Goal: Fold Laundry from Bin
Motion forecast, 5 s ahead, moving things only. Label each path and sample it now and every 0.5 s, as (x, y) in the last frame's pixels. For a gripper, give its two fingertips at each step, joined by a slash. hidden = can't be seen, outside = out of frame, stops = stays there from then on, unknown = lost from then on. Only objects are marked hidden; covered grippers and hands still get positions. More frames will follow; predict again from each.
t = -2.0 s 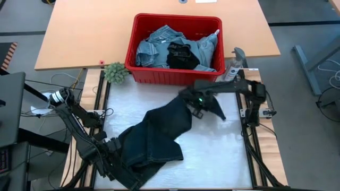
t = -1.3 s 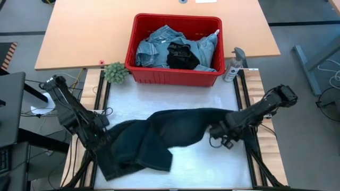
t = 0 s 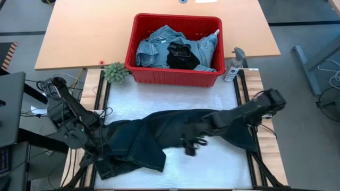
robot's left gripper: (112, 154)/(108, 162) (103, 137)/(99, 146) (100, 137)/(95, 147) (101, 135)/(97, 144) (103, 134)/(99, 144) (104, 140)/(100, 149) (108, 133)/(107, 142) (110, 130)/(109, 139) (110, 129)/(110, 137) (112, 123)/(113, 132) (115, 125)/(116, 133)
robot's right gripper: (177, 147)/(177, 137) (146, 172)/(145, 161) (141, 172)/(144, 161) (151, 156)/(153, 152) (152, 129)/(153, 129) (151, 142)/(150, 132) (150, 139)/(145, 133) (147, 144)/(140, 139) (152, 141)/(149, 139) (152, 118)/(152, 118) (184, 79)/(184, 79)

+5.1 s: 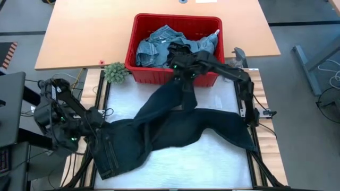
dark blue jeans: (164, 130) (165, 130) (166, 130) (166, 130) (167, 129) (169, 128) (170, 127) (170, 124) stops
robot's left gripper: (115, 129)/(116, 137) (112, 138)/(113, 147) (111, 138)/(110, 146) (109, 112)/(108, 120) (108, 120)/(105, 128) (108, 122)/(105, 130) (108, 123)/(105, 132) (108, 123)/(105, 132) (115, 135)/(114, 144) (120, 148)/(121, 157) (125, 148)/(127, 157)
robot's right gripper: (187, 76)/(187, 76) (196, 64)/(197, 61) (184, 85)/(184, 80) (154, 153)/(150, 147) (137, 166)/(133, 159) (144, 161)/(140, 155) (137, 146)/(137, 145) (139, 93)/(139, 93) (142, 89)/(142, 88) (161, 85)/(164, 77) (198, 123)/(197, 114)

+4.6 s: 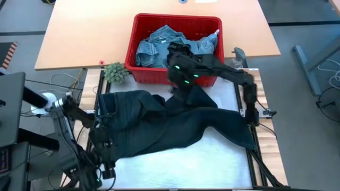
dark blue jeans: (168, 123) (168, 123) (168, 123) (168, 124) (168, 124) (175, 138) stops
robot's left gripper: (120, 148)/(122, 157) (126, 148)/(127, 158) (128, 140)/(129, 149) (128, 138)/(129, 147) (127, 137)/(128, 146) (120, 148)/(119, 158) (120, 148)/(122, 156) (118, 145)/(121, 150) (112, 139)/(117, 142) (108, 136)/(114, 138) (114, 141)/(117, 142)
robot's right gripper: (170, 95)/(171, 87) (199, 129)/(198, 120) (194, 147)/(193, 139) (190, 147)/(189, 140) (192, 148)/(192, 148) (203, 176)/(203, 174) (201, 189)/(203, 181) (193, 181)/(194, 173) (180, 156)/(183, 149) stops

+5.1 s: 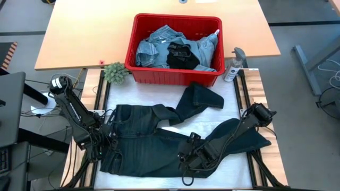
robot's left gripper: (115, 141)/(116, 142) (118, 144)/(118, 144) (112, 132)/(112, 132) (107, 130)/(108, 130) (100, 132)/(100, 132) (103, 128)/(103, 128) (103, 129)/(103, 129) (102, 127)/(108, 131) (125, 148)/(126, 152) (127, 153)/(129, 156) (128, 153)/(129, 156)
robot's right gripper: (179, 154)/(181, 148) (178, 160)/(179, 157) (180, 163)/(181, 161) (184, 164)/(185, 164) (187, 168)/(187, 168) (187, 168)/(187, 168) (187, 169)/(187, 169) (187, 169)/(187, 169) (183, 172)/(183, 172) (186, 142)/(187, 140) (187, 121)/(188, 114)

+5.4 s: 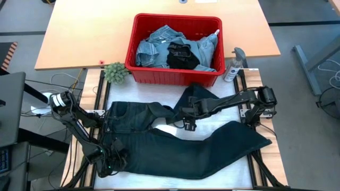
robot's right gripper: (186, 117)/(187, 112) (192, 120)/(192, 120) (193, 106)/(193, 106) (193, 104)/(194, 99) (208, 118)/(208, 113) (213, 123)/(215, 119) (212, 119)/(212, 119) (212, 119)/(212, 119) (223, 103)/(223, 103) (211, 96)/(213, 94) (220, 104)/(224, 100)

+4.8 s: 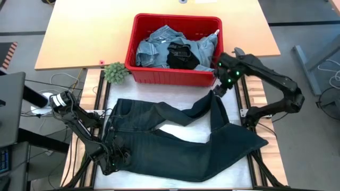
dark blue jeans: (177, 137) (177, 137) (177, 137) (177, 136) (177, 135) (178, 133) (180, 133) (181, 130) (181, 133) stops
robot's right gripper: (216, 96)/(219, 92) (218, 112)/(223, 109) (215, 121)/(219, 118) (215, 117)/(215, 117) (215, 96)/(215, 96) (208, 62)/(208, 62) (216, 74)/(216, 74) (235, 54)/(235, 55) (248, 53)/(252, 55) (215, 91)/(218, 87) (213, 124)/(213, 119)

